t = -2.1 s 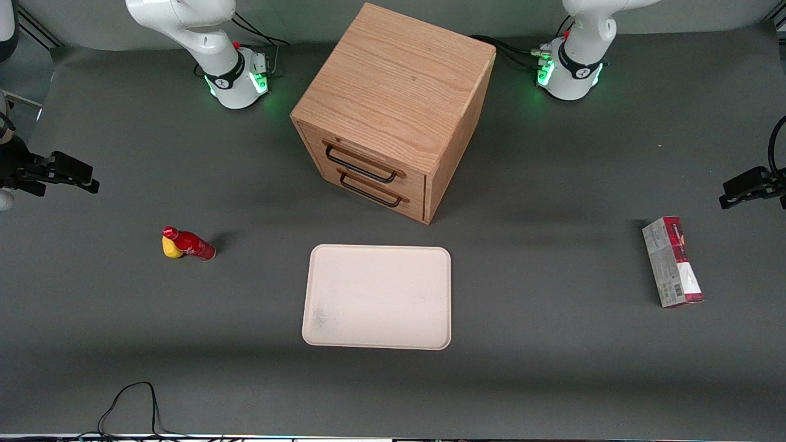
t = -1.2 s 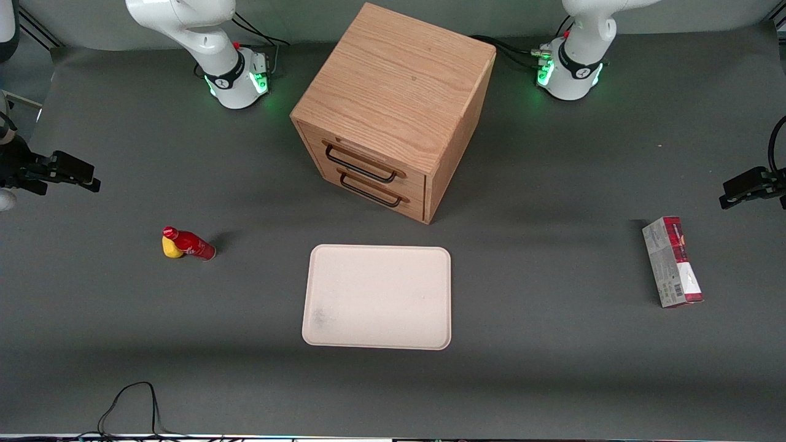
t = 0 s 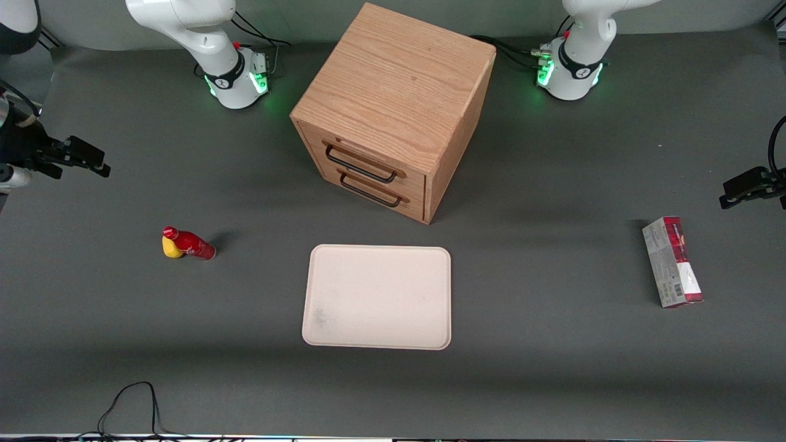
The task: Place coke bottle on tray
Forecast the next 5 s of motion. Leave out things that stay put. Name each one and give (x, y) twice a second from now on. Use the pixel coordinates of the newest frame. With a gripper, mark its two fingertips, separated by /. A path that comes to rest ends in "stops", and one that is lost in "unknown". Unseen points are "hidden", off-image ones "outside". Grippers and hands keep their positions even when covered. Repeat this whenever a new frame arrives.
red coke bottle: (192, 244) (192, 244) (192, 244) (192, 244) (192, 244) (192, 244) (192, 244) (173, 242) (120, 206) (109, 197) (184, 237)
gripper: (63, 174)/(107, 173) (88, 202)/(130, 201) (131, 223)/(168, 221) (147, 235)/(182, 234) (155, 238)/(189, 236) (159, 237)/(189, 236) (170, 238)/(182, 238) (149, 236)/(162, 235) (82, 196)/(97, 196) (66, 184)/(83, 182) (148, 229)/(164, 224)

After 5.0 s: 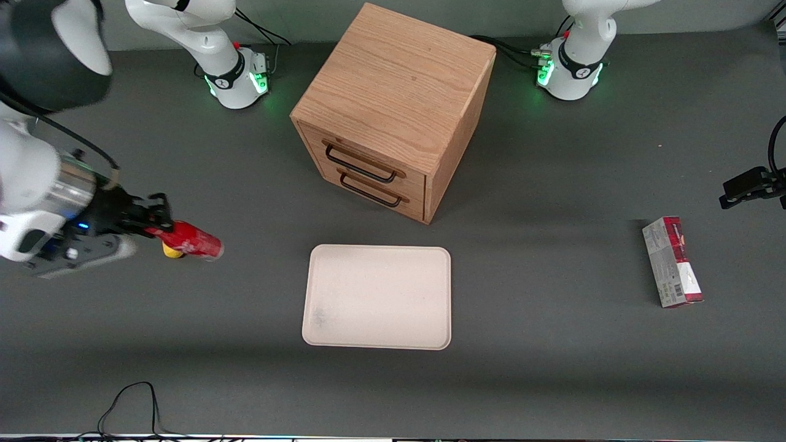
red coke bottle: (188, 239) (243, 237) (289, 243) (303, 279) (315, 298) stops
gripper: (152, 231)/(168, 226) (244, 236)/(260, 230) (265, 234)/(280, 228) (282, 281)/(296, 276) (299, 297)/(311, 292) (304, 299)/(316, 295) (290, 303)/(325, 292) (262, 276)/(305, 265) (213, 205)/(263, 195) (154, 189)/(204, 186) (86, 180)/(135, 180)

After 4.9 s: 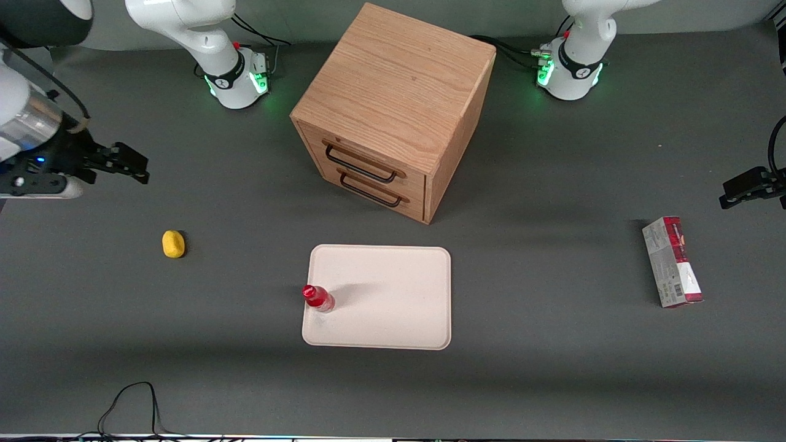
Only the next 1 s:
gripper: (100, 180)/(148, 180) (66, 179)/(115, 179) (52, 179)/(101, 180)

